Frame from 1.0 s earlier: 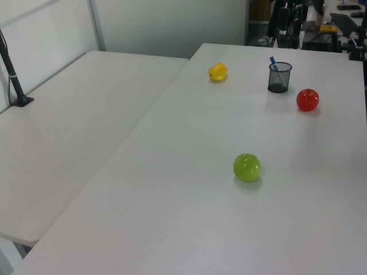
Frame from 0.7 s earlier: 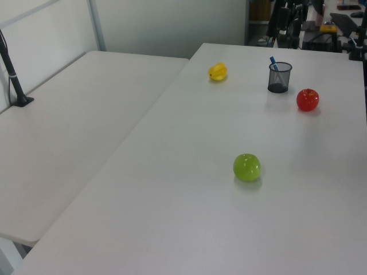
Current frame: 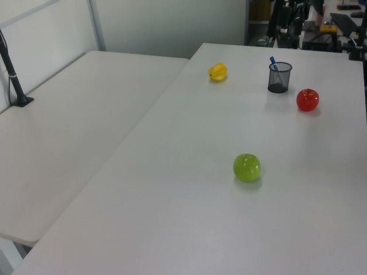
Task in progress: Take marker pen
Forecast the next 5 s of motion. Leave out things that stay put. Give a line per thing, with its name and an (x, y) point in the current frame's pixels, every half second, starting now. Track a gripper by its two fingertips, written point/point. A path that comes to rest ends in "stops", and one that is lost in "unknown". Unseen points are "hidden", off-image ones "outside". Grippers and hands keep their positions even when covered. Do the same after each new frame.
gripper: (296, 35)/(283, 40) (297, 29)/(283, 34) (301, 20)/(289, 25) (298, 26)/(288, 32) (297, 28)/(287, 34) (291, 40)/(283, 44) (287, 49)/(279, 52) (280, 56)/(272, 59) (277, 58)/(272, 60) stops

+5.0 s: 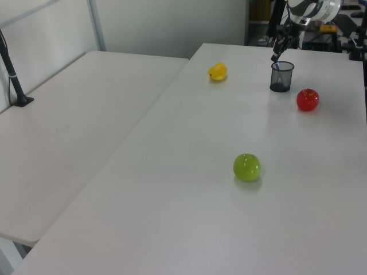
blue and white marker pen: (279, 72) (279, 57) (281, 49) (284, 57) (279, 78) (271, 104) (265, 126) (261, 136) stops
gripper: (275, 59)/(273, 60) (274, 45)/(272, 46) (275, 31)/(273, 31) (275, 42)/(273, 42) (266, 64)/(264, 65) (257, 89)/(256, 90) (247, 120)/(245, 122) (246, 123)/(244, 126) (246, 121)/(240, 129) (249, 100)/(237, 111) (269, 63)/(255, 71)

